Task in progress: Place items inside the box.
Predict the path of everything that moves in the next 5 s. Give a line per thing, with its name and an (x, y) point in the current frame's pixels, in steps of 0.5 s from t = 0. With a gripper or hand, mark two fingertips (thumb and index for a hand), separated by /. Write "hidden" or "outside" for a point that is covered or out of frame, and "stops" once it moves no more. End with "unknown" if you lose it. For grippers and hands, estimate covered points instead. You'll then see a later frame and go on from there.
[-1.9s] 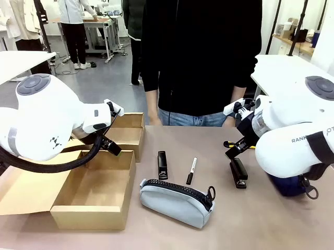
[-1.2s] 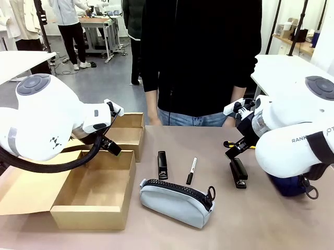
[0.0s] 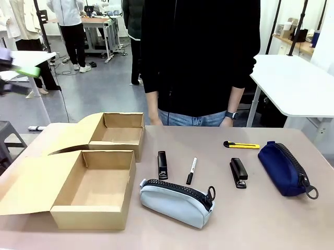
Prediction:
navy blue pencil case: (284, 169) (284, 169) (284, 169) (284, 169) (284, 169) (282, 162) (240, 130) (198, 109) (148, 104) (108, 117) (112, 128)
hand on the left: (162, 128)/(159, 136) (162, 128)/(158, 136) (161, 128)/(157, 136) (160, 128)/(157, 136) (160, 128)/(157, 136) (160, 128)/(157, 136) (167, 119)/(164, 124) (175, 104)/(173, 114) (142, 90)/(132, 97) (112, 105)/(102, 99) (117, 123)/(104, 125)
hand on the right: (219, 129)/(222, 137) (219, 129)/(222, 137) (217, 128)/(221, 135) (216, 121)/(219, 129) (255, 142)/(270, 151) (280, 156)/(299, 163) (241, 120)/(251, 127) (192, 99)/(184, 98) (186, 95)/(185, 100) (207, 118)/(208, 124) (215, 126)/(219, 133)
robot's left gripper: (35, 75)/(29, 92) outside outside outside stops
robot's right gripper: outside outside outside outside outside outside outside outside (302, 156)/(286, 146) (291, 158)/(272, 153) (265, 176)/(238, 176)

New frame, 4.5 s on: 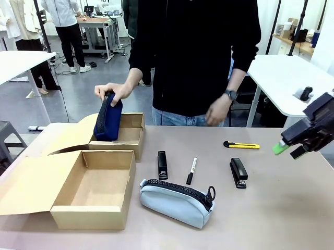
navy blue pencil case: (108, 117) (112, 128) stops
black stapler: (239, 172) (239, 172) (239, 172) (239, 172) (239, 172) (239, 172) (239, 172) (249, 172) (276, 194) (215, 188) (146, 181)
hand on the left: (112, 105)/(102, 99) (117, 123)/(104, 125) (123, 123)/(101, 119) (135, 115)/(121, 116) (140, 118)/(134, 124) (138, 120)/(134, 127) (135, 121)/(131, 128) (147, 125)/(143, 132) (156, 127)/(151, 135) (158, 127)/(153, 135) (159, 128)/(154, 135)
hand on the right: (207, 118)/(208, 124) (215, 126)/(219, 133) (213, 128)/(217, 135) (209, 128)/(214, 135) (207, 128)/(211, 135) (206, 128)/(210, 135) (205, 128)/(209, 135) (203, 118)/(203, 125) (231, 136)/(239, 144) (235, 139)/(247, 146) (233, 138)/(245, 144)
robot's right gripper: (291, 158)/(272, 153) (265, 176)/(238, 176) (256, 174)/(231, 173) (253, 174)/(228, 174) (244, 177)/(235, 176) (244, 177)/(234, 177) (243, 176)/(235, 176) (249, 170)/(239, 171) (288, 202)/(277, 206) (245, 191)/(233, 193) (133, 184)/(120, 183)

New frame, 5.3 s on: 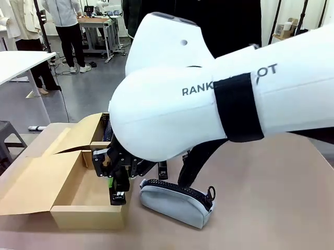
black stapler: (118, 182) (113, 169) (110, 167) (104, 184) (103, 197) stops
hand on the right: outside outside outside outside outside outside (215, 127)/(219, 134) (214, 127)/(218, 134) (214, 127)/(218, 134) (212, 127)/(216, 134) (203, 133)/(206, 141)
robot's right gripper: (123, 185)/(110, 185) (118, 173)/(105, 171) (114, 171)/(103, 169) (114, 173)/(90, 169) (119, 169)/(89, 164) (170, 165)/(139, 155) (202, 180)/(173, 164) (213, 158)/(189, 138) (287, 138)/(286, 108) outside outside

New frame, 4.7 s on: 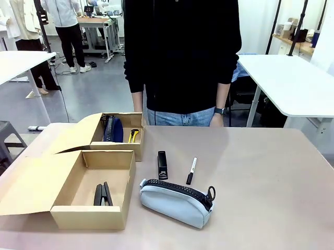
white marker with black cap: (192, 171) (192, 171) (192, 171) (191, 164) (186, 129) (161, 115) (129, 119) (125, 136) stops
hand on the left: (145, 122)/(140, 130) (150, 125)/(145, 132) (153, 126)/(149, 133) (153, 122)/(149, 128) (160, 117)/(157, 122) (150, 116)/(147, 120) (133, 119)/(127, 123) (134, 116)/(122, 122) (145, 121)/(139, 126) (149, 125)/(144, 131) (146, 126)/(141, 132)
hand on the right: (210, 127)/(214, 134) (198, 137)/(201, 146) (188, 150)/(189, 161) (185, 161)/(187, 176) (185, 129)/(186, 138) (192, 115)/(193, 122) (206, 117)/(207, 124) (219, 128)/(222, 135) (212, 127)/(216, 134) (211, 127)/(215, 134) outside
robot's right gripper: outside outside outside (309, 168)/(311, 145) (266, 163)/(260, 145) outside outside (290, 166)/(289, 155) (251, 177)/(241, 177) (221, 166)/(211, 180) (196, 166)/(186, 185)

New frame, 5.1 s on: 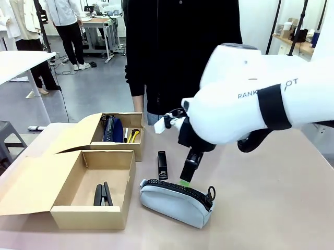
light blue pencil case: (177, 203) (177, 203) (177, 203) (177, 203) (176, 203) (175, 202) (177, 200) (204, 199) (209, 193) (166, 185) (107, 178)
black stapler: (162, 165) (162, 165) (162, 165) hidden hidden hidden hidden (133, 111) (133, 126) hidden hidden
hand on the left: (146, 126)/(140, 132) (148, 126)/(144, 132) (150, 125)/(145, 132) (157, 118)/(154, 124) (163, 142)/(156, 148) (167, 169)/(156, 177) (165, 140)/(158, 146) (140, 116)/(131, 122) (136, 122)/(128, 129) (140, 124)/(131, 132) (142, 121)/(133, 128)
robot's right gripper: (193, 165)/(183, 185) (179, 174)/(169, 195) (179, 179)/(169, 201) (182, 197)/(173, 218) (179, 199)/(173, 213) (176, 203)/(174, 208) (176, 203)/(175, 205) (200, 201)/(198, 203) (215, 201)/(213, 202) (142, 160)/(139, 159) (110, 174)/(107, 173)

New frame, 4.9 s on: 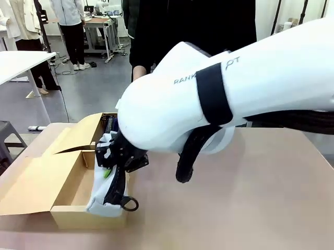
light blue pencil case: (109, 178) (101, 181) (93, 184) (89, 185) (91, 184) (93, 183) (93, 183) stops
cardboard box with hinged lid: (109, 136) (109, 136) (109, 136) (109, 136) (109, 136) (109, 136) (110, 135) (112, 134) (113, 133) (114, 133) (115, 132)
hand on the left: (142, 121)/(133, 128) outside outside outside outside outside outside outside outside outside (138, 100)/(131, 98)
robot's right gripper: (108, 177)/(105, 176) (108, 169)/(105, 168) (92, 168)/(90, 168) (92, 184)/(89, 183) (105, 185)/(88, 182) (107, 179)/(85, 173) (117, 170)/(88, 159) (166, 160)/(141, 139) (172, 161)/(149, 138) (172, 161)/(149, 138) (184, 165)/(163, 140)

